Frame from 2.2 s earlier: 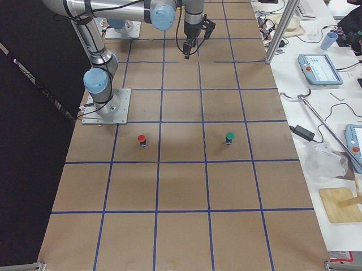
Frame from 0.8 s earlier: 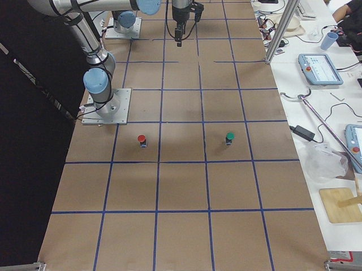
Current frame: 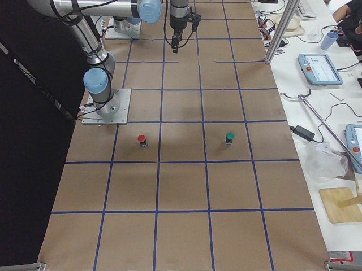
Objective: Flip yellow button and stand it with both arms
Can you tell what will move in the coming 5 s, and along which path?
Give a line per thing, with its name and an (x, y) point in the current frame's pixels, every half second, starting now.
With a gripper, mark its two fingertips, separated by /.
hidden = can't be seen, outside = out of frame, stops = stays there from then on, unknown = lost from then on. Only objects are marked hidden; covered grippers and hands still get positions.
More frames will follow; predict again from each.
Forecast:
robot gripper: (174, 52)/(176, 53) (174, 53)/(176, 53) (174, 53)/(176, 54) (174, 53)/(176, 54) (174, 53)/(176, 54) (174, 53)/(176, 54) (173, 44)/(176, 44) (171, 32)/(174, 33) (171, 23)/(174, 24) (172, 20)/(176, 21) (173, 17)/(178, 17)

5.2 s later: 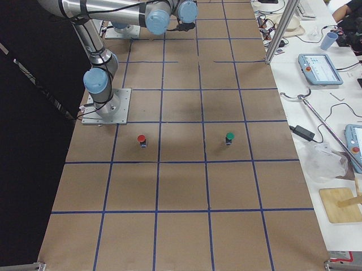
yellow push button: hidden hidden hidden hidden hidden hidden hidden hidden (180, 34) (179, 53) (178, 75)
robot gripper: (174, 16)/(179, 16) (174, 14)/(179, 14) (174, 12)/(179, 12) (174, 10)/(179, 10) (174, 10)/(179, 10) (175, 10)/(179, 10) (175, 13)/(180, 13) (176, 23)/(181, 23) (176, 33)/(182, 33) (176, 53)/(182, 54) (176, 76)/(182, 77)

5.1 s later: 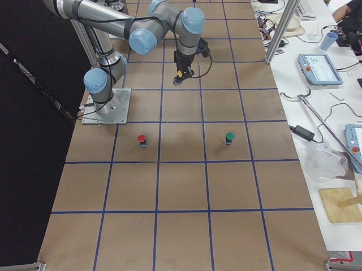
yellow push button: (178, 78) (184, 101) (186, 115) (187, 124) (187, 133) (187, 136) stops
robot gripper: (176, 78)/(182, 80) (181, 101)/(187, 102) (183, 115)/(190, 116) (184, 124)/(190, 125) (184, 133)/(190, 134) (184, 135)/(191, 136) (184, 133)/(192, 135) (185, 123)/(193, 124) (185, 100)/(190, 100) (181, 75)/(183, 75) (178, 64)/(181, 64)

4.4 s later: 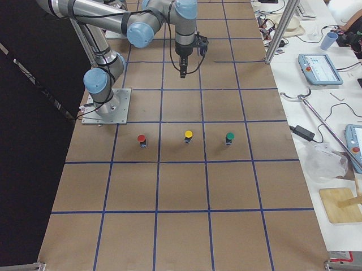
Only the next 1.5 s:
robot gripper: (182, 77)/(184, 77) (179, 66)/(181, 67) (177, 55)/(179, 56) (175, 47)/(177, 48)

